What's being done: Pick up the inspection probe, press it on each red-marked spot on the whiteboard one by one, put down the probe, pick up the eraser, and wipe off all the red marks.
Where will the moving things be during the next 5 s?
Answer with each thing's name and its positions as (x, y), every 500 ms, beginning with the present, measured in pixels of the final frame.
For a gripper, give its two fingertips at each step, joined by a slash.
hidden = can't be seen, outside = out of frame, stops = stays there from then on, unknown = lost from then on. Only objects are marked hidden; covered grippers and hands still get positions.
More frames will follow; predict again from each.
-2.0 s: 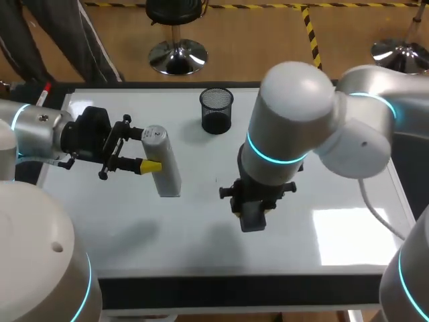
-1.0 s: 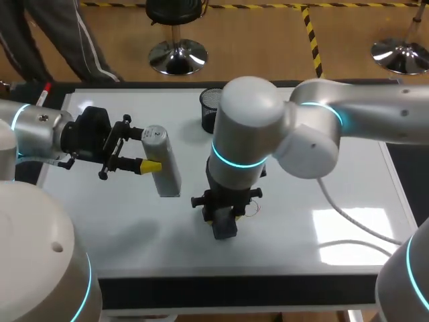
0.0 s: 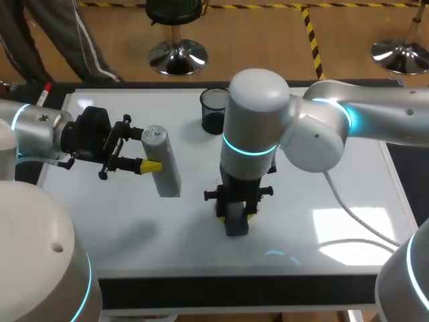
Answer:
black whiteboard eraser: (236, 218) (255, 218) (246, 216) (236, 215) (232, 212) (236, 207) (248, 203) (265, 201) (278, 204) (294, 198) (312, 189)
robot's right gripper: (226, 222)/(244, 220) (245, 221)/(264, 221) (249, 217)/(268, 216) (228, 215)/(247, 212) (218, 216)/(236, 213) (224, 211)/(242, 209) (239, 208)/(257, 207) (256, 206)/(275, 205) (268, 207)/(287, 207) (280, 203)/(299, 204) (300, 191)/(320, 192)

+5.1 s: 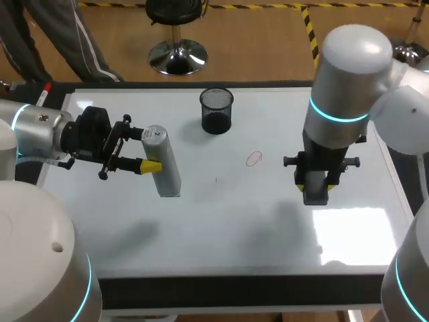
silver inspection probe: (163, 162) (163, 161) (164, 161) (169, 158) (183, 149) (197, 141) (210, 135) (225, 132) (239, 128) (244, 128) (245, 129)
robot's left gripper: (168, 143)/(162, 162) (168, 143)/(162, 162) (168, 143)/(162, 162) (175, 139)/(169, 158) (188, 129)/(182, 147) (203, 124)/(197, 141) (218, 115)/(213, 132) (236, 110)/(231, 126) (248, 109)/(244, 124) (251, 108)/(248, 123) (249, 112)/(247, 126)

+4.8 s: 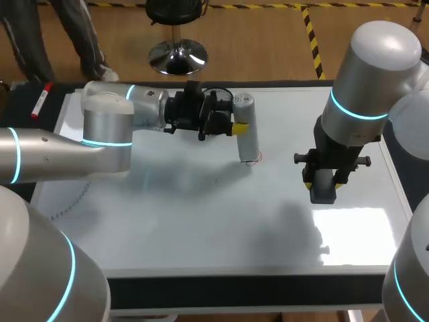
silver inspection probe: (246, 128) (243, 131) (242, 131) (248, 129) (251, 128) (253, 130) (254, 131) stops
robot's left gripper: (251, 110)/(249, 124) (246, 114)/(244, 128) (246, 113)/(244, 127) (252, 111)/(251, 124) (257, 112)/(255, 125) (261, 114)/(260, 127) (260, 116)/(260, 130) (262, 120)/(261, 133) stops

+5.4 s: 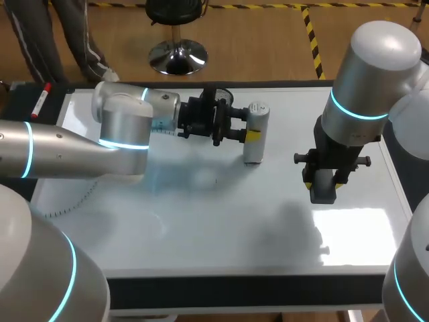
silver inspection probe: (255, 133) (255, 133) (255, 130) (256, 123) (253, 118) (239, 115) (215, 114) (189, 116) (173, 122) (160, 126) (160, 126)
robot's left gripper: (261, 120)/(261, 134) (262, 121)/(261, 135) (260, 116)/(259, 130) (264, 105)/(263, 119) (262, 104)/(260, 118) (246, 97)/(244, 111) (220, 97)/(218, 111) (192, 99)/(190, 114) (173, 104)/(172, 118) (163, 109)/(162, 123) (163, 108)/(162, 123)

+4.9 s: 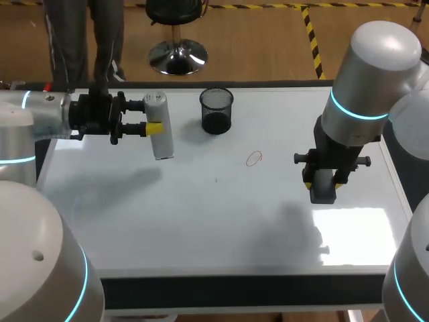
black whiteboard eraser: (323, 186) (305, 175) (286, 166) (267, 159) (248, 152) (241, 149) (235, 151) (236, 153) (252, 153) (268, 153) (263, 152)
robot's right gripper: (309, 187)/(329, 188) (294, 178)/(313, 179) (266, 166)/(285, 165) (246, 161)/(264, 159) (235, 156)/(252, 154) (231, 154)/(247, 154) (225, 156)/(241, 157) (226, 159)/(243, 159) (239, 158)/(256, 159) (259, 159)/(276, 161) (256, 157)/(273, 159)

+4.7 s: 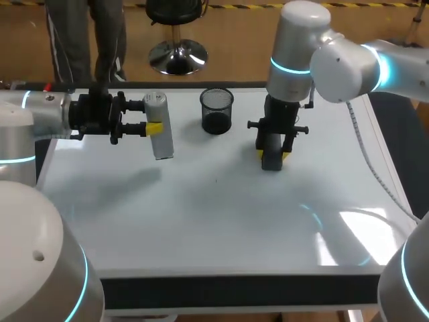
black whiteboard eraser: (272, 153) (257, 151) (238, 156) (249, 157) (260, 159) (274, 160) (299, 157) (320, 156) (328, 157) (332, 158) (340, 163)
robot's right gripper: (262, 158)/(279, 160) (247, 156)/(264, 157) (228, 162)/(245, 161) (227, 164)/(244, 164) (242, 165)/(259, 165) (264, 165)/(281, 166) (288, 162)/(306, 163) (308, 160)/(326, 162) (317, 160)/(336, 162) (318, 161)/(337, 163) (327, 168)/(345, 169)

